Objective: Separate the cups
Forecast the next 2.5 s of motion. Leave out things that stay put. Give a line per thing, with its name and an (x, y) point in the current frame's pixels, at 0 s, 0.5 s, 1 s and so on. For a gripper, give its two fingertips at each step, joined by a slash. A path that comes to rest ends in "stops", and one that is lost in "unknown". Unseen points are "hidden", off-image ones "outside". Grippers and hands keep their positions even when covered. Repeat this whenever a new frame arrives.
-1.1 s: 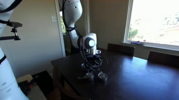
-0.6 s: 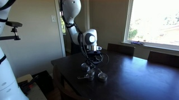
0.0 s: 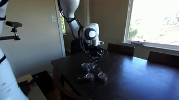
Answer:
small metal measuring cup: (92, 66) (93, 67) (94, 67) (95, 68) (95, 69) (95, 70)
gripper: (95, 64)/(93, 63) (98, 62)/(96, 61) (99, 66)/(97, 65) (100, 68)/(97, 66) (102, 68)/(96, 64) (103, 63)/(96, 60)

